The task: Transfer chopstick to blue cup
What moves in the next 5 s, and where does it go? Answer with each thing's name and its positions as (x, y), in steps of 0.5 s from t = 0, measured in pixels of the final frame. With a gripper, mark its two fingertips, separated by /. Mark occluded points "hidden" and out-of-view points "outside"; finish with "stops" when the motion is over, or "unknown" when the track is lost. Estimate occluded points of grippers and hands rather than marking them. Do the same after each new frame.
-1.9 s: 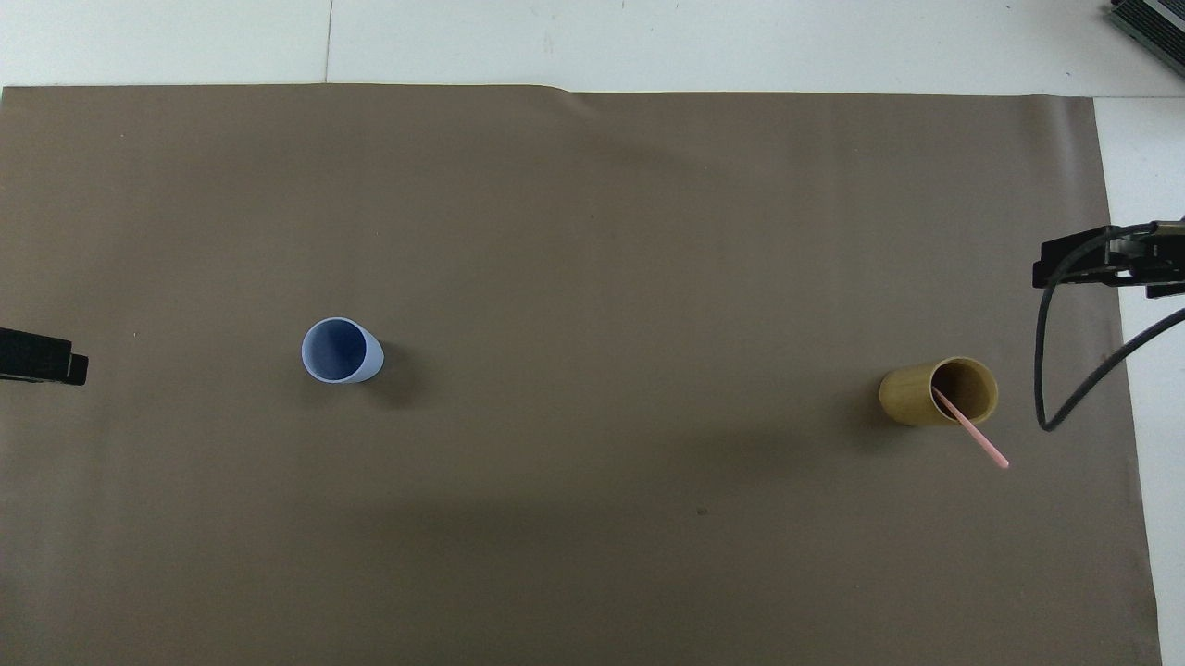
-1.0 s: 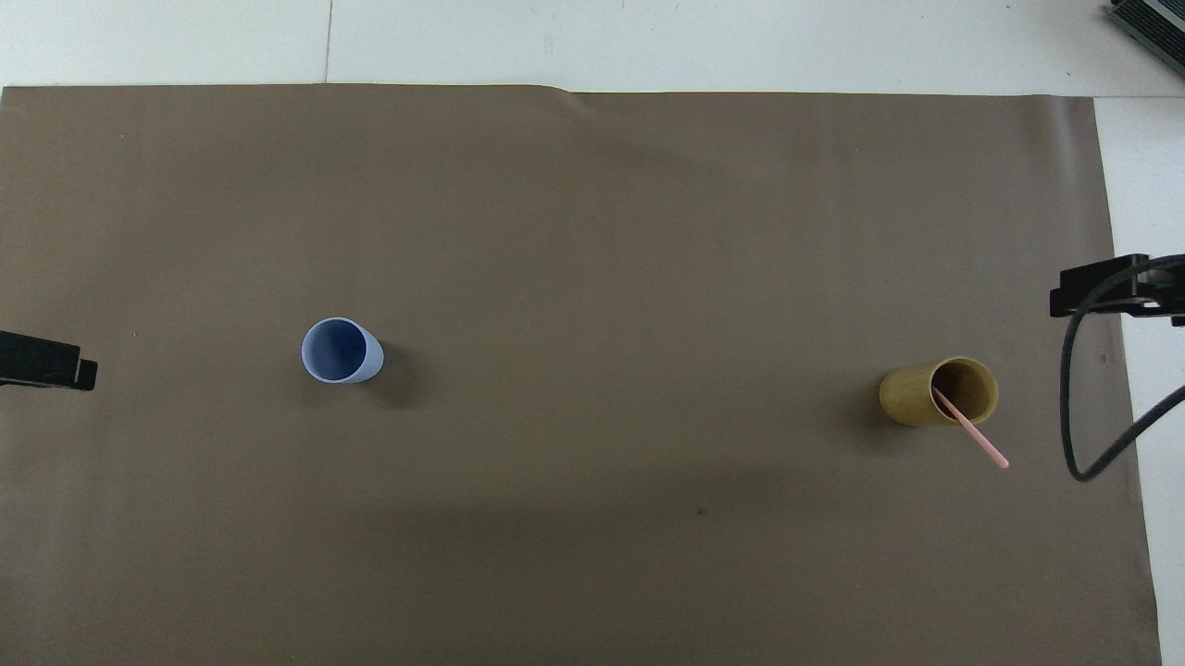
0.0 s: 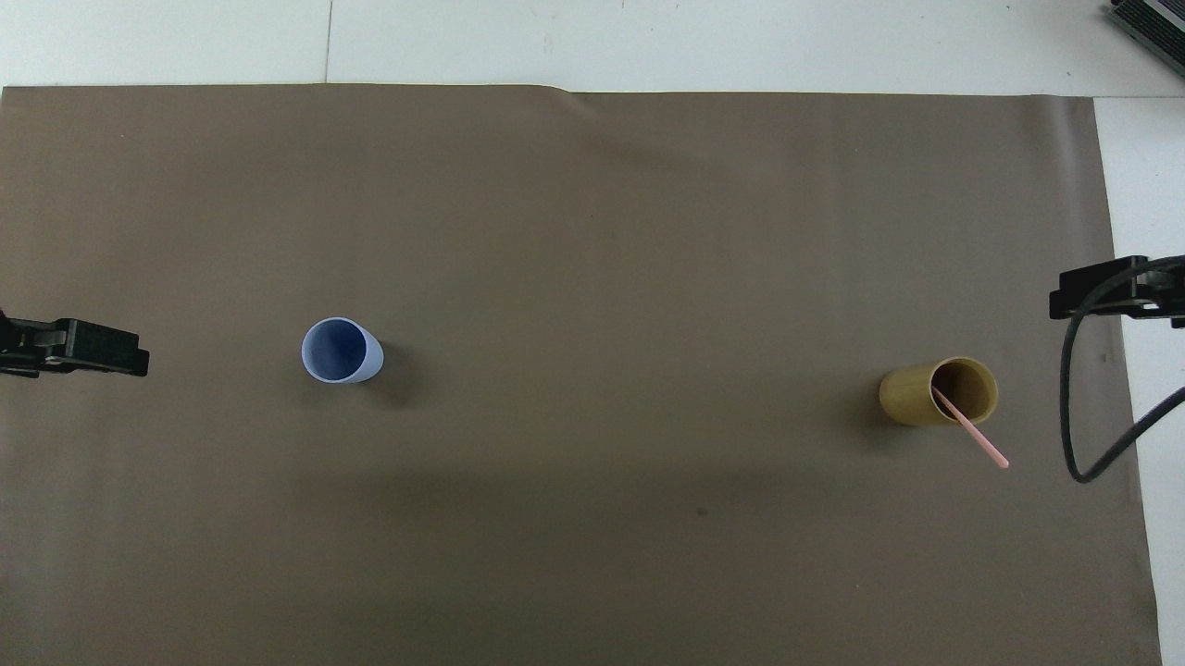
blue cup: (343, 350) (343, 350) (343, 350) (343, 350) (350, 344) (418, 324) (552, 364) (607, 389) stops
left gripper: (148, 363)/(137, 353) (235, 346)/(233, 337) (337, 326)/(332, 337) (343, 335)/(335, 353) (342, 331)/(340, 340) (417, 307)/(415, 316) (563, 353)/(558, 359) (625, 383)/(621, 389) (638, 383)/(632, 390) (595, 341)/(588, 350) (392, 289)/(384, 298)
right gripper: (1050, 305)/(1061, 289) (1050, 306)/(1061, 289) (1054, 309)/(1065, 292) (1052, 311)/(1063, 294) (1052, 314)/(1063, 297) (1049, 328)/(1060, 314) (1042, 348)/(1050, 337) (999, 393)/(1003, 385) (971, 434)/(973, 426) (975, 446)/(976, 439) (979, 444)/(981, 437)

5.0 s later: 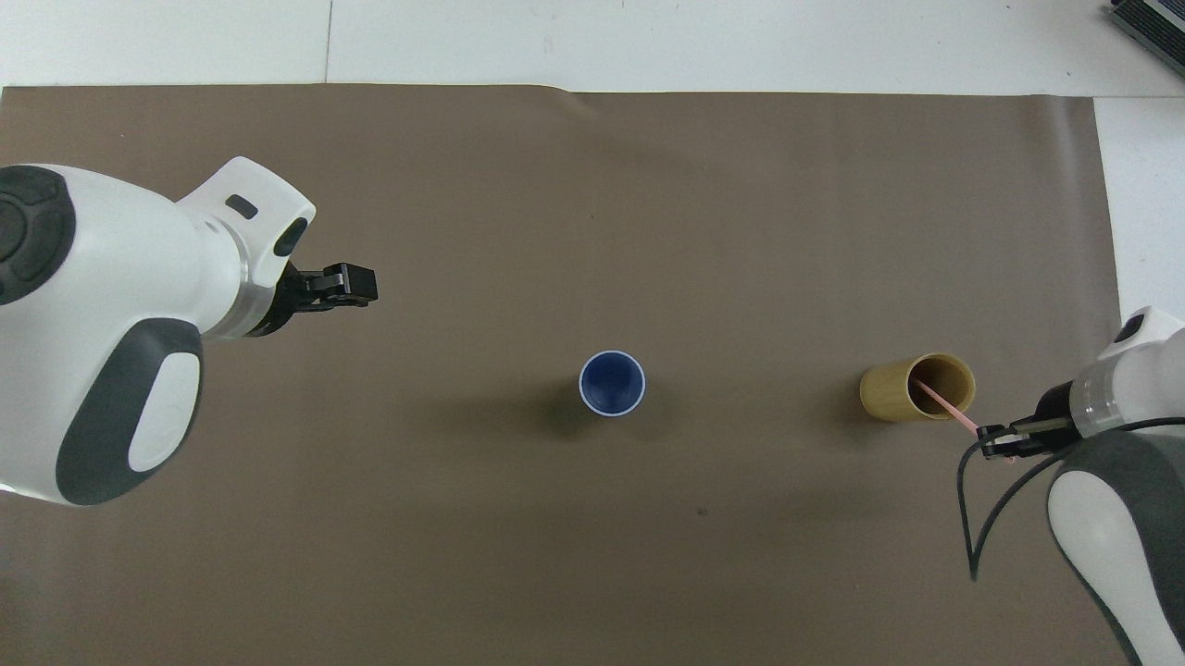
pink chopstick: (955, 414) (1017, 414) (945, 428) (763, 439) (650, 437) (618, 418) (612, 409) (598, 411) stops
left gripper: (376, 285)/(368, 294) (239, 303)/(235, 294) (142, 331)/(132, 319) (125, 339)/(112, 326) (121, 354)/(107, 341) stops
right gripper: (980, 444)/(981, 437) (1057, 451)/(1062, 444) (978, 474)/(983, 468) (776, 480)/(781, 473) (647, 471)/(653, 465) (606, 443)/(610, 436) (603, 431)/(610, 422) (639, 426)/(606, 375) (727, 392)/(670, 326) (817, 346)/(804, 316) (926, 327)/(929, 308)

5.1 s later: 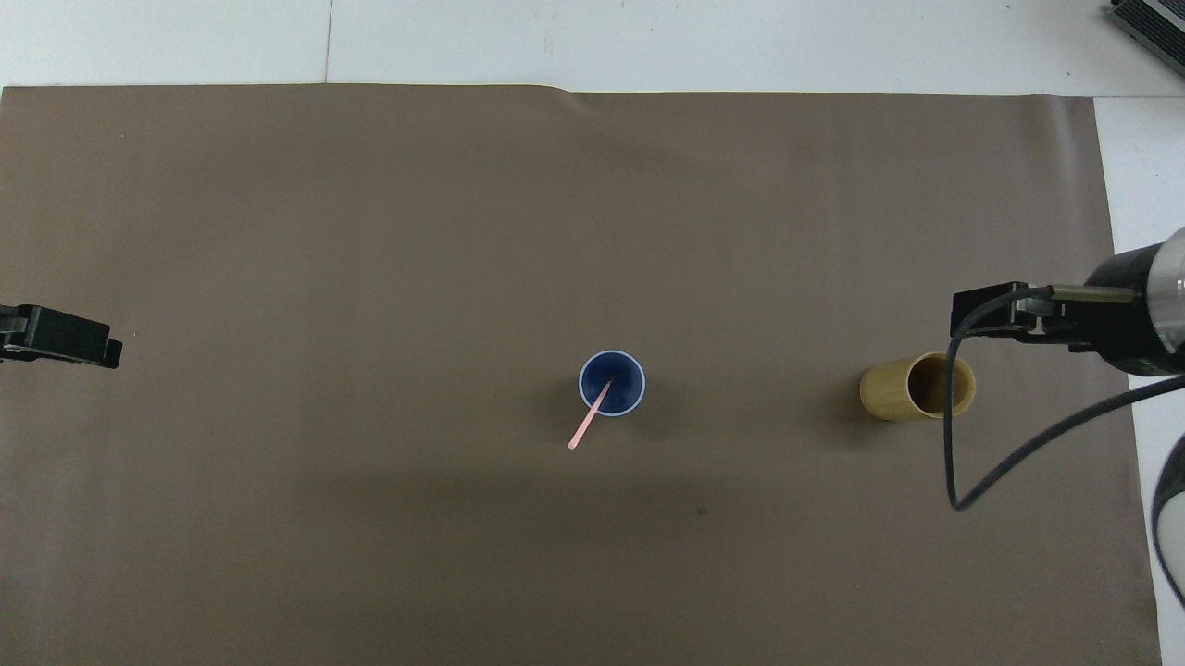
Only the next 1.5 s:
right gripper: (952, 326)/(955, 307) (978, 329)/(985, 311) (978, 298)/(985, 279) (980, 302)/(987, 281)

